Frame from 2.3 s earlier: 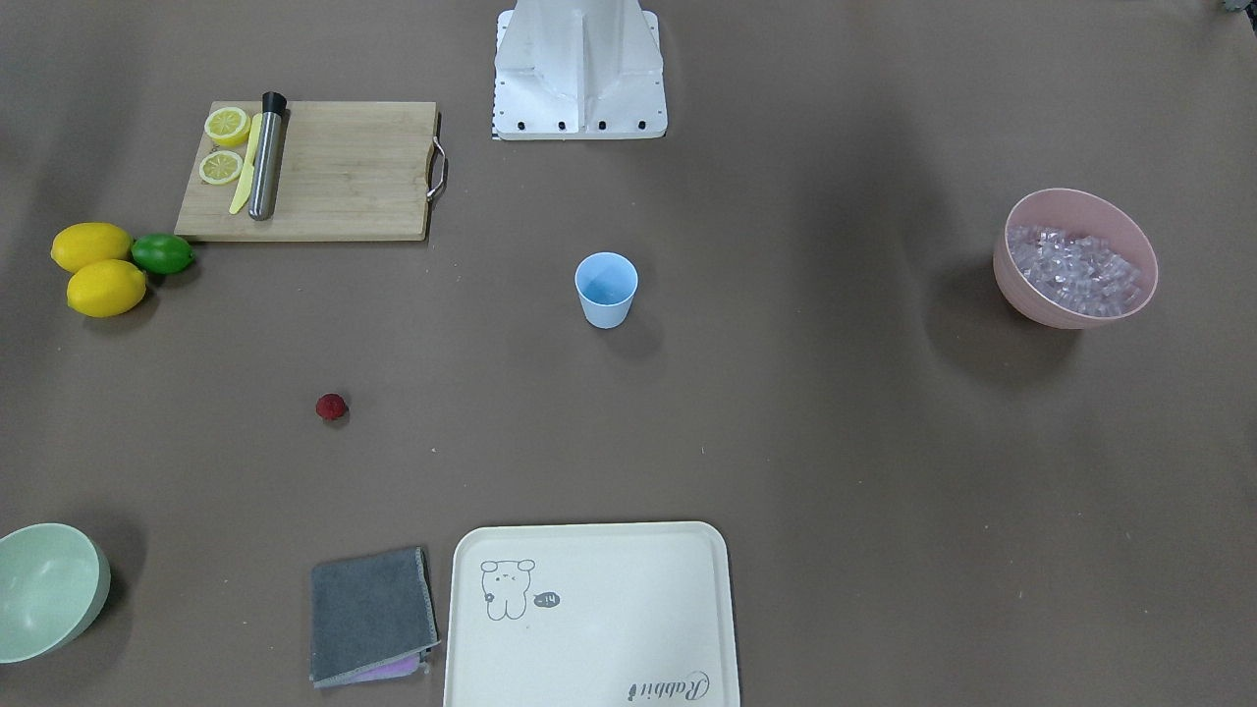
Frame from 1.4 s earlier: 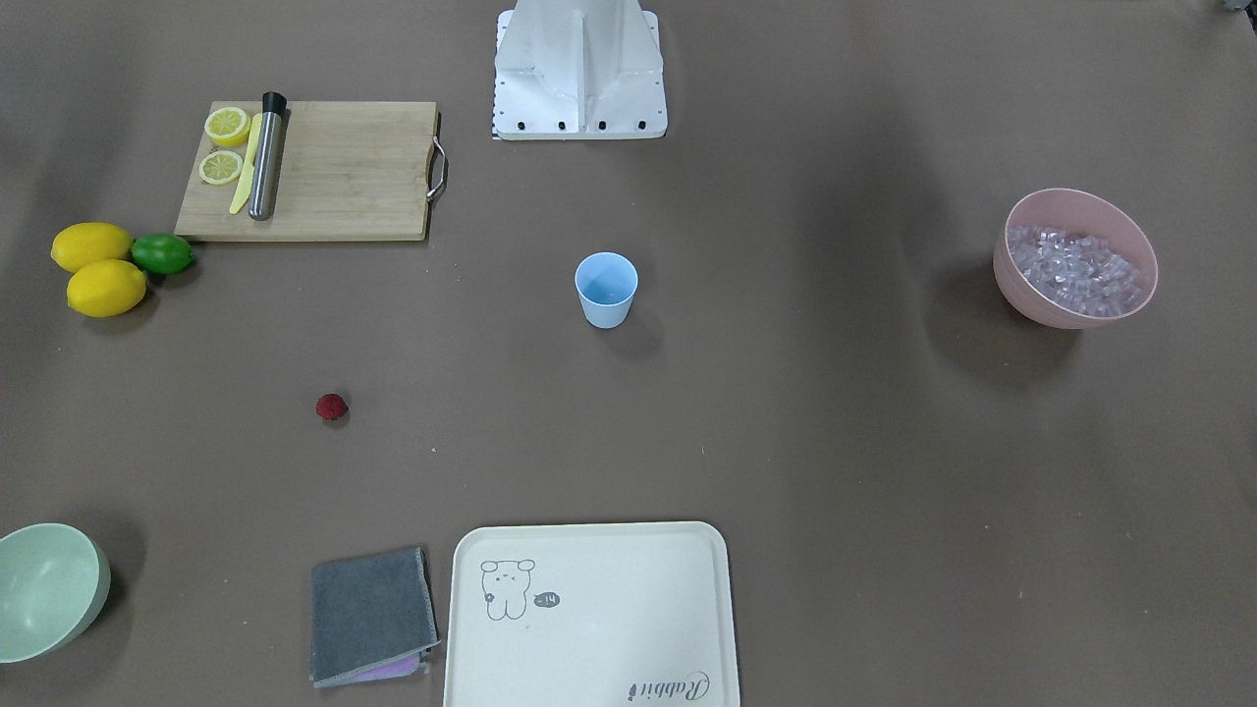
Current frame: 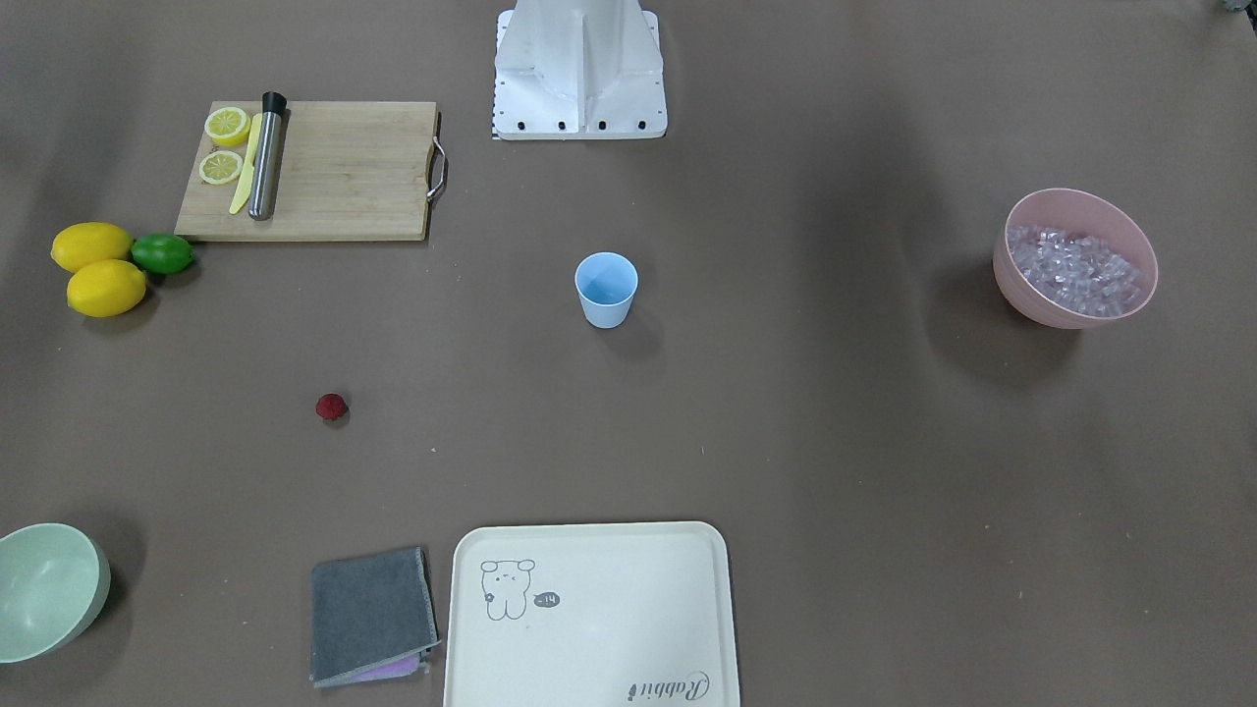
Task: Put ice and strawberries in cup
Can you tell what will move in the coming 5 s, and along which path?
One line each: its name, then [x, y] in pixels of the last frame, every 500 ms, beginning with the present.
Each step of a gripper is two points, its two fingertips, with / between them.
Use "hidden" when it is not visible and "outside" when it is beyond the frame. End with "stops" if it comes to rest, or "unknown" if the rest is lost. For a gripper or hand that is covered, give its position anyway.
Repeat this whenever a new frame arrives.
robot's left gripper: outside outside outside outside outside outside outside [1255, 220]/[1187, 220] [1153, 242]/[1093, 242] [1109, 254]/[1053, 254] [1083, 255]/[1033, 256]

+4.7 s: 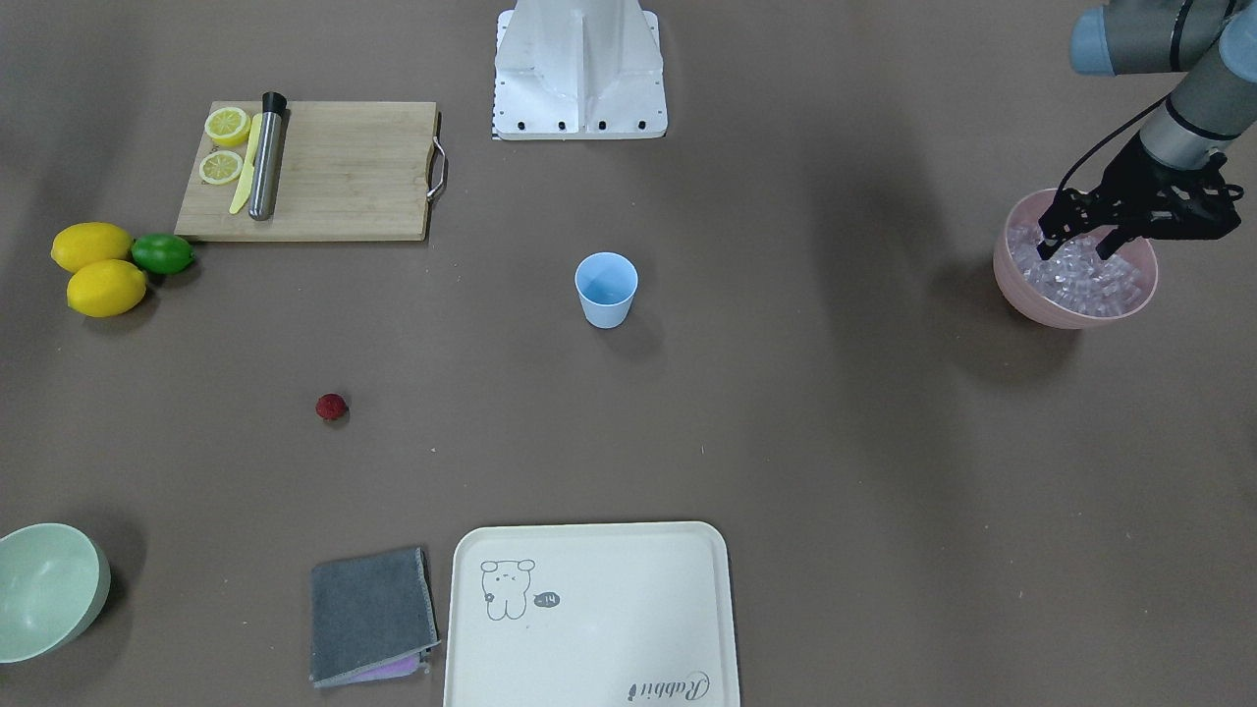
clear ice cube: [1047, 251] [1047, 251] [1047, 251] [1044, 249] [1040, 243] [1035, 238] [984, 248] [892, 272] [738, 278] [665, 272] [615, 264]
robot's left gripper: [1098, 255]/[1042, 256] [1077, 255]/[1030, 255] [1064, 257]/[1023, 257] [1053, 257]/[1028, 258] [1040, 243]/[1024, 243] [1042, 231]/[1027, 230] [1015, 243]/[999, 241] [909, 275]/[891, 275] [745, 280]/[726, 282] [652, 268]/[633, 271] [635, 270]/[616, 272]

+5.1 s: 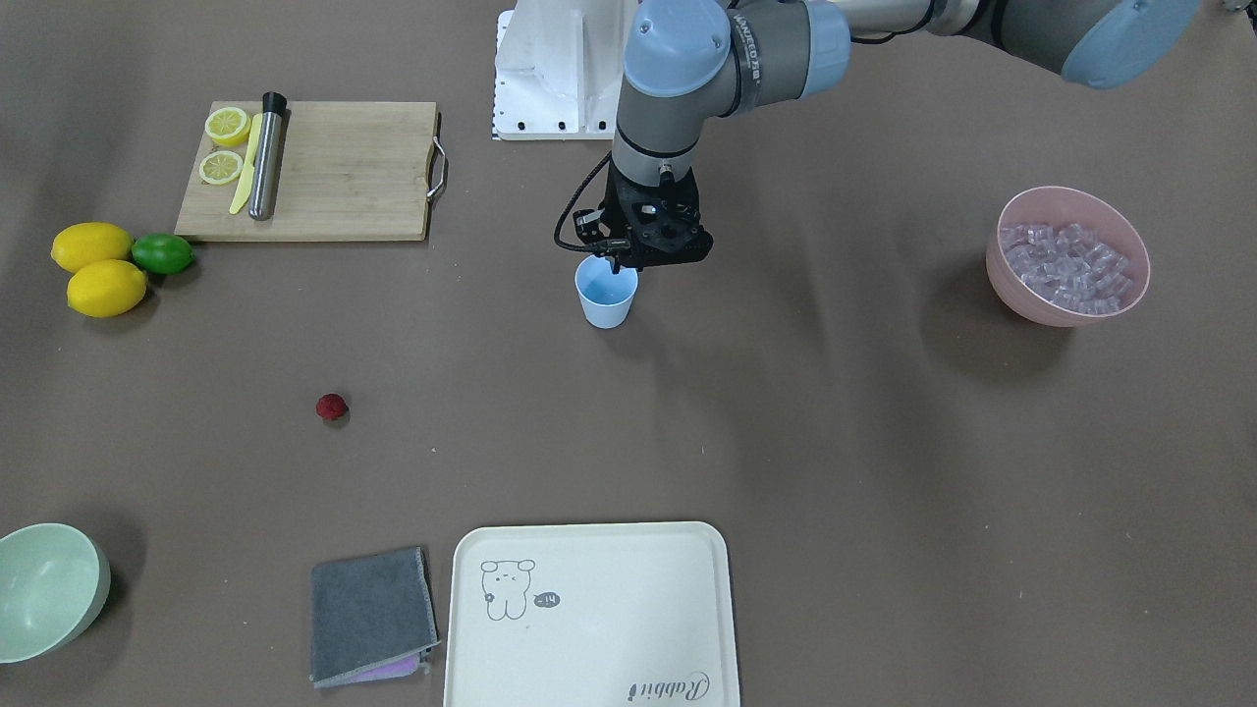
clear ice cube: [609, 263] [603, 265] [604, 278] [606, 292] stops
robot's left gripper: [634, 270]/[615, 272] [640, 263]/[592, 268] [759, 287]/[708, 288] [938, 266]/[882, 264] [1082, 249]/[1020, 238] [1119, 238]/[1065, 216] [1137, 245]/[1088, 216] [1122, 265]/[1078, 234] [1099, 252]/[1056, 218] [1096, 244]/[1058, 213] [1086, 246]/[1051, 216]

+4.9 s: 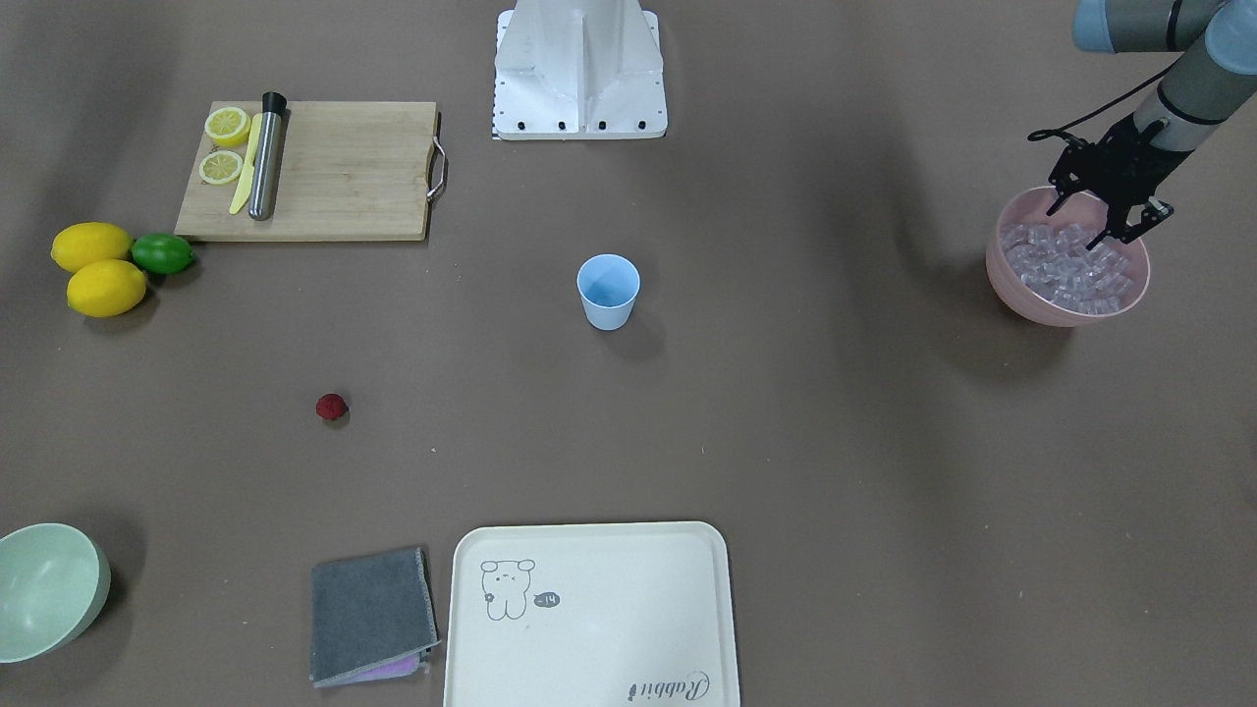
clear ice cube: [1072, 234] [1072, 234] [1071, 234] [1068, 235] [1066, 239] [1018, 240] [883, 235] [763, 223] [665, 207] [618, 248] [620, 264]
robot's left gripper: [1088, 246]/[1051, 215] [1085, 248]/[1051, 219] [1079, 244]/[1057, 225] [1073, 237]/[1060, 226] [1071, 236]/[1057, 224] [1049, 254]/[1033, 243] [905, 256]/[890, 244] [756, 230]/[740, 220] [668, 220]/[651, 210] [625, 260]/[608, 251] [602, 285]/[586, 276]

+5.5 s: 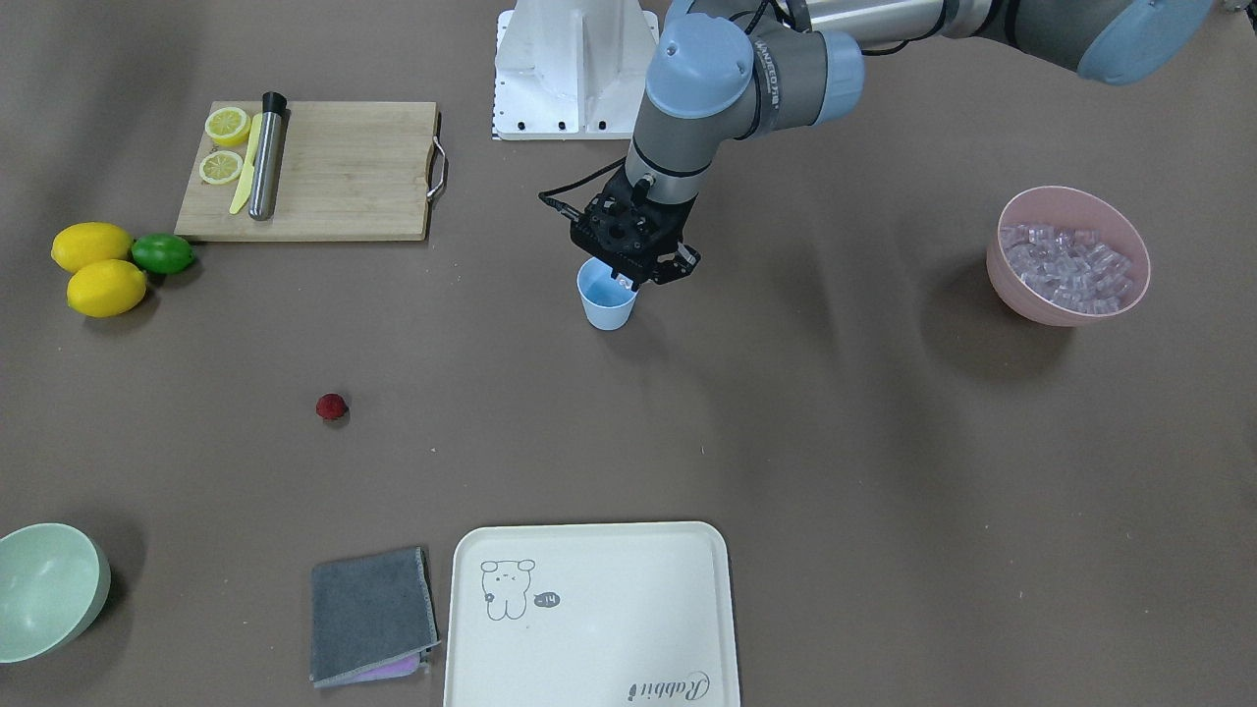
robot's left gripper: [633, 289]/[617, 279] [635, 284]/[614, 270] [657, 280]/[609, 249] [797, 322]/[750, 283] [960, 308]/[910, 266] [1076, 273]/[1026, 234] [1121, 287]/[1072, 251] [1140, 275]/[1092, 241] [1139, 278]/[1093, 246] [1133, 278]/[1089, 246] [1128, 275]/[1089, 246]

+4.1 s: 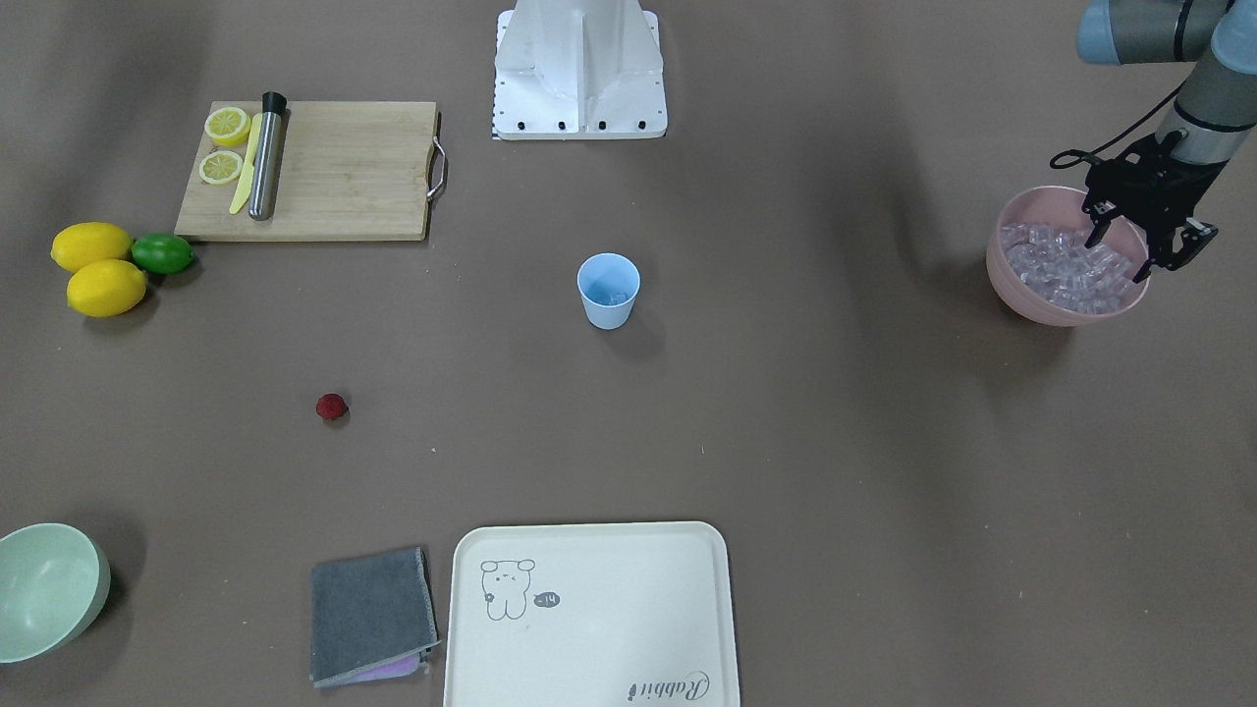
clear ice cube: [1102, 255] [1101, 255] [1099, 255] [1098, 255] [1099, 257] [1097, 251] [1092, 241] [991, 242] [803, 228] [657, 222] [638, 237]
robot's left gripper: [1137, 279]/[1092, 247] [1133, 277]/[1089, 246] [1125, 275]/[1086, 246] [1107, 272]/[1072, 245] [1105, 268]/[1085, 252] [1115, 265]/[1100, 254] [1101, 250]/[1086, 238] [1020, 274]/[1002, 262] [795, 261]/[777, 251] [651, 227]/[634, 218] [617, 238]/[601, 230]

